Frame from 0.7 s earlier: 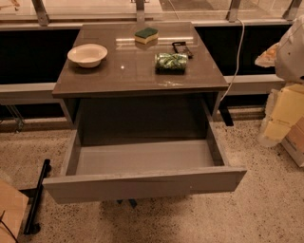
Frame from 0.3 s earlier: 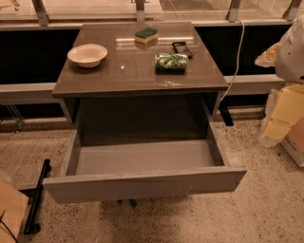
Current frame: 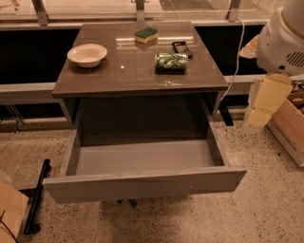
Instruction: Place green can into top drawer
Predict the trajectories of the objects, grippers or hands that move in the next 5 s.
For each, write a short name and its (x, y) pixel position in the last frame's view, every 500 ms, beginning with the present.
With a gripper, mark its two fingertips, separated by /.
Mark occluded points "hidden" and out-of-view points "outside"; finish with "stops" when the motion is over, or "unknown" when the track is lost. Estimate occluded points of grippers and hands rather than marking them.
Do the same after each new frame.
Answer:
robot gripper with yellow fingers: (252, 131)/(247, 119) (232, 114)/(228, 102) (222, 102)/(219, 90) (216, 94)/(213, 82) (207, 91)/(205, 79) (194, 81)/(193, 68) (184, 75)/(184, 62) (177, 78)/(177, 63) (171, 80)/(172, 63) (167, 78)/(169, 62) (169, 73)/(170, 60)

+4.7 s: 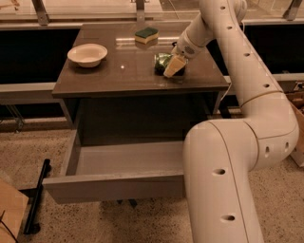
green can: (171, 63) (172, 60) (173, 57) (174, 56) (177, 62) (180, 68) (173, 93) (161, 123) (156, 137) (155, 140) (153, 142)
robot gripper with yellow fingers: (167, 75)/(169, 62) (170, 72)/(171, 59) (173, 68)/(173, 56) (176, 68)/(175, 56) (179, 75)/(178, 62) (183, 83)/(181, 69) (174, 107)/(173, 93) (162, 136)/(162, 122) (156, 149)/(158, 136) (155, 151)/(157, 139) (152, 153)/(155, 141)

